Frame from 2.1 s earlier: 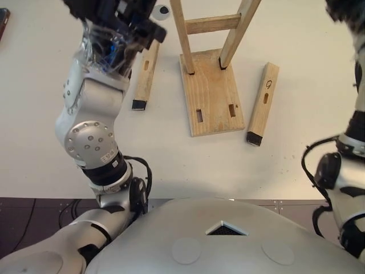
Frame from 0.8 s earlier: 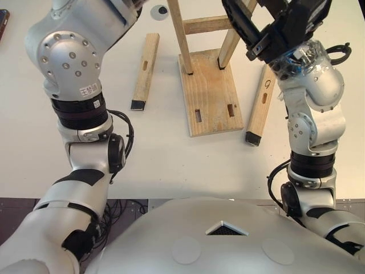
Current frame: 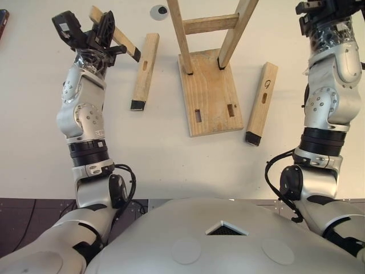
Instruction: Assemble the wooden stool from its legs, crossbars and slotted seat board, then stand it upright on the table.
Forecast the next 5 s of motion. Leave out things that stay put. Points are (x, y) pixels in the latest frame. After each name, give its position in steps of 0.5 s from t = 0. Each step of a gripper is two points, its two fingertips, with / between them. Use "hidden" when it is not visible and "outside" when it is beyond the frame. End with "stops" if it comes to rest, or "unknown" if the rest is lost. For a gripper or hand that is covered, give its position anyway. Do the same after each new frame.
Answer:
thin wooden crossbar: (115, 34) (122, 39) (130, 42) (128, 44) (129, 46) (124, 45) (115, 42) hidden hidden hidden hidden
plain wooden leg: (145, 71) (145, 71) (145, 71) (139, 67) (139, 68) (136, 65) (131, 62) hidden hidden hidden (281, 11)
left gripper: (111, 11)/(107, 21) (116, 19)/(113, 29) (128, 22)/(123, 31) (129, 32)/(124, 40) (136, 73)/(126, 73) (138, 94)/(124, 92) (135, 90)/(120, 88) outside outside (256, 22)/(240, 15) (224, 77)/(212, 53)

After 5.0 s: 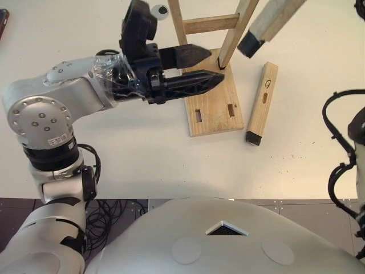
slotted wooden seat board: (211, 93) (211, 93) (210, 93) (208, 94) (207, 96) (207, 99) (207, 102) stops
H-shaped wooden leg frame: (211, 25) (211, 25) (211, 25) (210, 27) (211, 29) (215, 32) (219, 36) stops
thin wooden crossbar: hidden hidden (224, 77) (219, 91) (215, 101) (214, 106) (213, 112) stops
plain wooden leg: (281, 11) (277, 43) (272, 67) (266, 80) (263, 91) (262, 99) (261, 107) (261, 111) stops
wooden leg marked 9: (262, 104) (262, 104) (262, 104) (262, 104) (262, 104) (262, 104) (262, 104) (272, 105) (291, 109) (332, 2) (270, 3)
left gripper: (224, 77)/(212, 53) (182, 48)/(174, 41) (158, 34)/(153, 37) (160, 42)/(155, 45) (156, 53)/(151, 56) (143, 68)/(138, 73) (130, 84)/(125, 89) (126, 73)/(121, 79) (109, 0)/(106, 5) outside outside
right gripper: outside outside (266, 60)/(267, 42) (258, 83)/(258, 63) (252, 100)/(251, 78) (249, 105)/(246, 86) (246, 111)/(240, 95) (262, 116)/(261, 102) (285, 119)/(293, 107) outside outside

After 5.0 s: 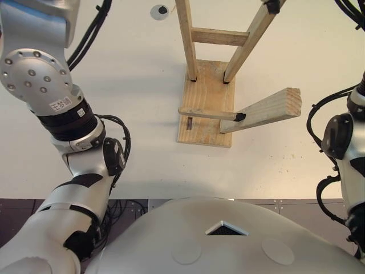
slotted wooden seat board: (206, 103) (206, 103) (207, 103) (207, 103) (207, 102) (207, 102) (207, 102) (203, 102) (200, 102) stops
H-shaped wooden leg frame: (220, 37) (220, 37) (220, 37) (219, 37) (219, 37) (218, 37) (216, 37) (213, 36) (209, 36) stops
thin wooden crossbar: (212, 114) (212, 114) (212, 113) (213, 109) (215, 105) (215, 104) (213, 104) (208, 105) (204, 105) stops
plain wooden leg: (261, 111) (261, 111) (261, 109) (262, 103) (263, 96) (263, 94) (261, 94) (256, 96) (251, 97) (248, 98) (248, 98)
wooden leg marked 9: (270, 3) (215, 7) (170, 16) (166, 43) (162, 71) (157, 91) (144, 98) (142, 88) (139, 84) (138, 83) (143, 85)
left gripper: outside outside outside outside (160, 58)/(151, 45) (154, 82)/(146, 66) (139, 101)/(136, 80) (138, 94)/(138, 72) (137, 90)/(139, 68) (138, 91)/(140, 68) (142, 95)/(145, 71)
right gripper: outside outside (252, 35)/(252, 6) (255, 61)/(255, 35) (258, 87)/(258, 64) (258, 97)/(258, 75) (256, 98)/(256, 76) (250, 101)/(251, 79) (245, 103)/(246, 80) (241, 104)/(243, 81) (240, 104)/(242, 81)

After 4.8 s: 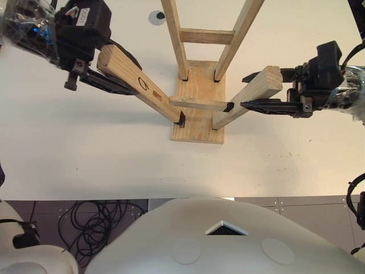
slotted wooden seat board: (198, 102) (198, 102) (198, 102) (198, 102) (198, 102) (199, 91) (200, 81) (198, 79) (197, 75) stops
H-shaped wooden leg frame: (207, 36) (207, 36) (207, 36) (207, 36) (207, 36) (208, 26) (216, 20) (244, 36) (241, 31) stops
thin wooden crossbar: (202, 104) (202, 104) (201, 104) (201, 104) (201, 105) (202, 94) (194, 75) (161, 44) (158, 39) (159, 40) (156, 44)
plain wooden leg: (248, 98) (248, 98) (247, 98) (246, 99) (247, 98) (246, 86) (229, 73) (160, 69) (157, 63) (158, 65) (159, 69)
wooden leg marked 9: (140, 84) (146, 87) (145, 89) (144, 91) (159, 92) (163, 80) (164, 59) (157, 23) (153, 19) (154, 20) (150, 24)
left gripper: (140, 94)/(142, 70) (147, 96)/(149, 72) (145, 98)/(147, 75) (144, 101)/(145, 77) (166, 100)/(166, 77) (174, 86)/(174, 63) (175, 59)/(171, 40) (164, 0)/(149, 0) outside (141, 54)/(123, 26) (147, 74)/(131, 50)
right gripper: (240, 104)/(242, 81) (240, 104)/(241, 81) (239, 105)/(241, 81) (238, 105)/(240, 82) (240, 106)/(241, 82) (236, 92)/(240, 68) (222, 82)/(227, 56) (176, 91)/(183, 57) (178, 58)/(186, 19) (258, 8)/(271, 0) (253, 41)/(266, 30)

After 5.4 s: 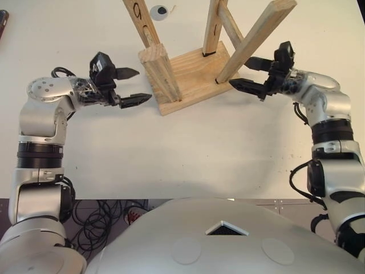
slotted wooden seat board: (192, 78) (194, 90) (188, 99) (196, 97) (203, 95) (203, 95) (204, 94) (205, 92) (210, 53) hidden hidden
H-shaped wooden leg frame: (236, 30) (237, 50) (233, 42) (238, 42) (243, 41) (244, 41) (244, 41) (244, 39) hidden hidden (244, 20)
thin wooden crossbar: (153, 47) (154, 54) (147, 46) (162, 49) (175, 52) (175, 52) (176, 51) (176, 50) hidden hidden hidden
plain wooden leg: (160, 73) (144, 79) (127, 46) (150, 38) (169, 31) (169, 31) (170, 30) (170, 30) hidden hidden (165, 7)
wooden leg marked 9: (145, 27) (154, 30) (153, 35) (163, 43) (171, 48) (171, 48) (172, 48) (172, 46) hidden hidden (176, 26)
left gripper: (152, 95)/(139, 73) (175, 108)/(162, 91) (160, 103)/(156, 98) (137, 46)/(128, 44) (122, 8)/(109, 5) (137, 45)/(125, 31) (152, 83)/(140, 56) (169, 97)/(157, 73) (160, 38)/(151, 33) outside outside
right gripper: (229, 82)/(242, 60) (222, 112)/(229, 95) (221, 104)/(225, 98) (245, 79)/(252, 73) (262, 62)/(270, 55) (246, 82)/(259, 65) (230, 101)/(247, 76) (227, 108)/(241, 84) (256, 52)/(261, 51) outside outside

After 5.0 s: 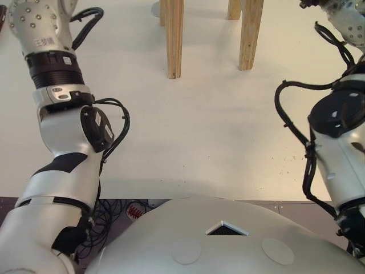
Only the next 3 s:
left gripper: outside outside (93, 16)/(91, 24) (107, 53)/(108, 60) (120, 43)/(120, 51) (116, 29)/(116, 37) (132, 31)/(131, 40)
right gripper: outside outside (289, 14)/(287, 24) (264, 0)/(264, 9) (265, 0)/(265, 0) (275, 0)/(274, 0) (263, 6)/(263, 16)

